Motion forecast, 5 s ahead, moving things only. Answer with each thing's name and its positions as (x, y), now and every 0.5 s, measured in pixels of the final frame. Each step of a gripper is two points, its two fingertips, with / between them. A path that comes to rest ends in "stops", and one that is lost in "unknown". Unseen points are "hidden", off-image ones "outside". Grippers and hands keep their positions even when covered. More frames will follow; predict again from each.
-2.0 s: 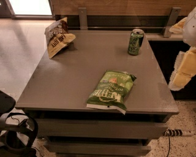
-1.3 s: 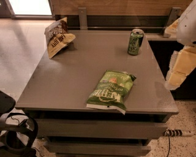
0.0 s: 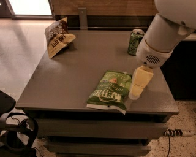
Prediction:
green chip bag: (111, 90) (111, 90) (111, 90) (111, 90) (110, 91) (109, 90) (108, 88) (108, 88) (108, 87) (112, 80) (117, 64)
robot gripper: (132, 98)/(138, 53) (127, 101)/(134, 61) (122, 102)/(129, 64) (119, 103)/(127, 66) (113, 107)/(121, 71) (109, 108)/(117, 76) (109, 106)/(115, 80) (109, 104)/(114, 87) (110, 104)/(113, 90) (113, 95)/(116, 84) (119, 79)/(121, 71)

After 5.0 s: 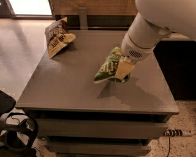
green chip bag: (117, 64) (114, 51) (111, 37) (104, 32) (96, 27) (91, 28) (88, 26) (87, 27) (87, 30) (86, 33) (86, 33)
robot gripper: (119, 79)/(121, 71) (116, 65)/(118, 56) (113, 51)/(115, 42) (107, 46)/(108, 38) (100, 41)/(101, 34) (95, 40)/(97, 33) (92, 37)/(93, 31) (90, 37)/(91, 32) (90, 38)/(91, 33) (89, 41)/(90, 36) (89, 42)/(90, 36)

